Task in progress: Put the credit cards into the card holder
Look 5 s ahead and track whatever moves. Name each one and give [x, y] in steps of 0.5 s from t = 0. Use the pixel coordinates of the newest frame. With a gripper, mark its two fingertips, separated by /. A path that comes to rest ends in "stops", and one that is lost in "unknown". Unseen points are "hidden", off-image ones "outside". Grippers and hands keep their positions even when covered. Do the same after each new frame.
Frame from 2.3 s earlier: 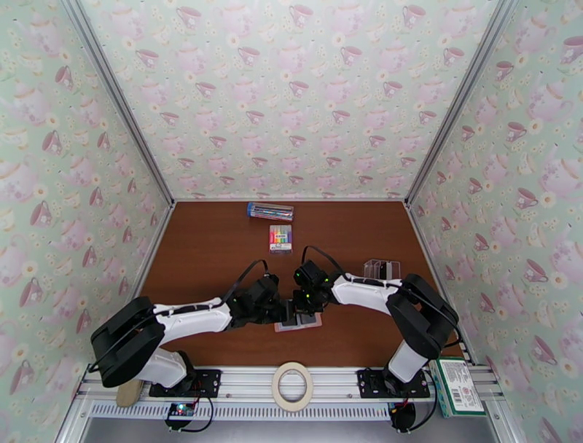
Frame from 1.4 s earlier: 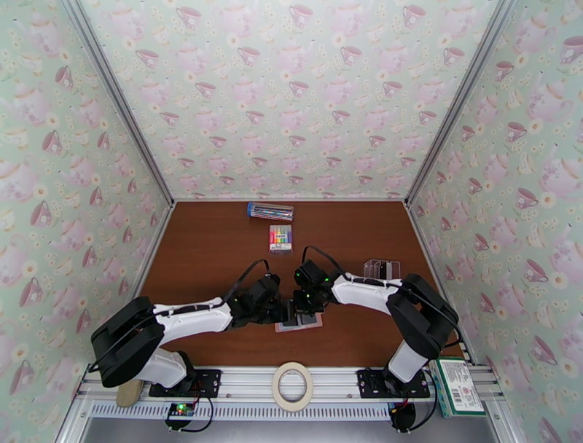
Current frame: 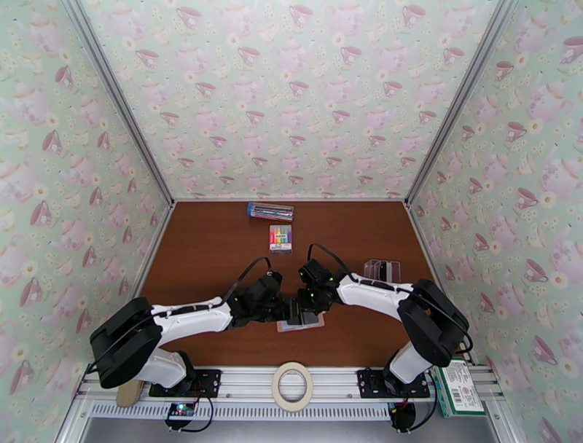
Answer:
black credit card: [293, 312] [291, 313] [291, 313] [293, 312] [296, 311] [297, 311] [301, 310] [308, 310] stops
left gripper: [291, 318]/[290, 309] [290, 319]/[290, 311] [290, 319]/[290, 311] [291, 319]/[290, 310] [293, 319]/[292, 310] [294, 318]/[293, 309] [298, 317]/[297, 306] [307, 315]/[306, 302] [313, 314]/[312, 301] [308, 315]/[307, 301] [304, 316]/[303, 302]
right gripper: [301, 311]/[298, 303] [299, 313]/[296, 304] [299, 313]/[296, 304] [300, 312]/[297, 304] [302, 311]/[299, 303] [302, 310]/[300, 302] [305, 305]/[302, 298] [312, 298]/[309, 291] [320, 296]/[317, 290] [357, 282]/[348, 274] [382, 276]/[369, 266]

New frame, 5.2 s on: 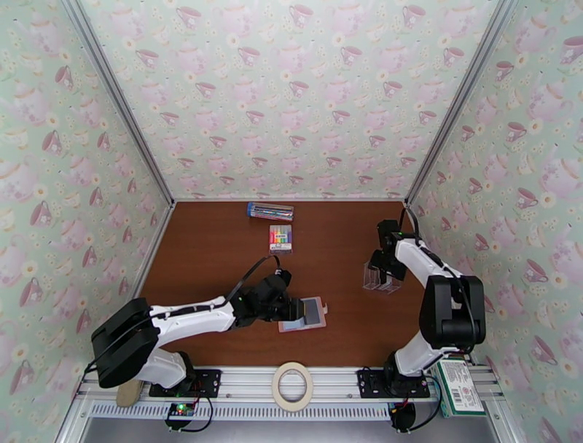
black credit card: [383, 273] [374, 270] [363, 267] [363, 268] [363, 269] [363, 269] [365, 269] stops
clear plastic card stand: [383, 276] [373, 274] [362, 272] [362, 272] [362, 273] [363, 273] [364, 273] stops
right gripper: [383, 278]/[372, 267] [373, 275]/[363, 266] [363, 274]/[353, 268] [365, 275]/[356, 271] [366, 271]/[357, 268] [367, 270]/[358, 267] [369, 273]/[360, 270] stops

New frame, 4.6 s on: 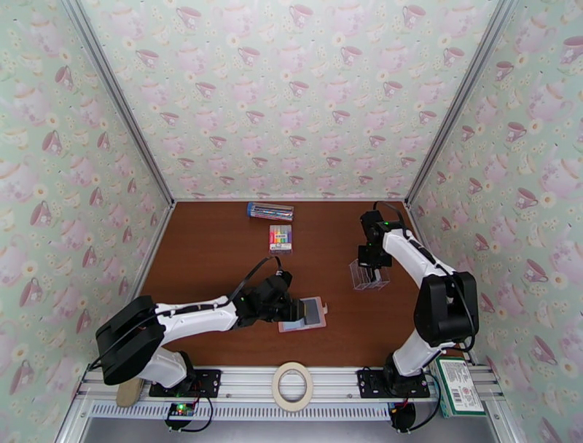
black credit card: [370, 271] [368, 271] [367, 271] [367, 271] [345, 283] [315, 304] [304, 307] stops
left gripper: [304, 316]/[303, 303] [304, 316]/[303, 303] [304, 316]/[303, 303] [304, 316]/[303, 303] [298, 316]/[297, 303] [289, 316]/[288, 304] [287, 316]/[286, 307] stops
right gripper: [373, 273]/[365, 271] [372, 274]/[363, 272] [371, 275]/[363, 273] [369, 273]/[363, 272] [349, 283]/[345, 279] [321, 304]/[319, 297] [311, 306]/[309, 299] stops

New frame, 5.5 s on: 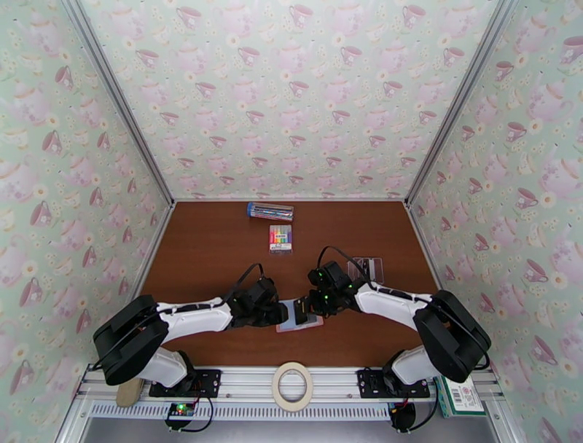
right gripper: [308, 309]/[306, 302] [306, 310]/[305, 303] [305, 311]/[303, 304] [304, 312]/[302, 305] [306, 315]/[304, 308] [302, 315]/[300, 308] [298, 316]/[296, 307] stops

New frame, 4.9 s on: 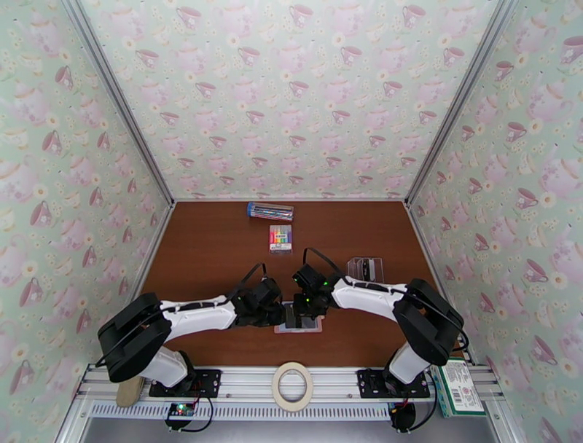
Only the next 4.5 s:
left gripper: [286, 320]/[285, 310] [287, 321]/[286, 311] [286, 318]/[285, 308] [283, 312]/[282, 298] [282, 312]/[280, 299] [285, 312]/[283, 299] [284, 312]/[283, 299] [284, 313]/[283, 300] [285, 319]/[284, 306] [286, 321]/[286, 308]

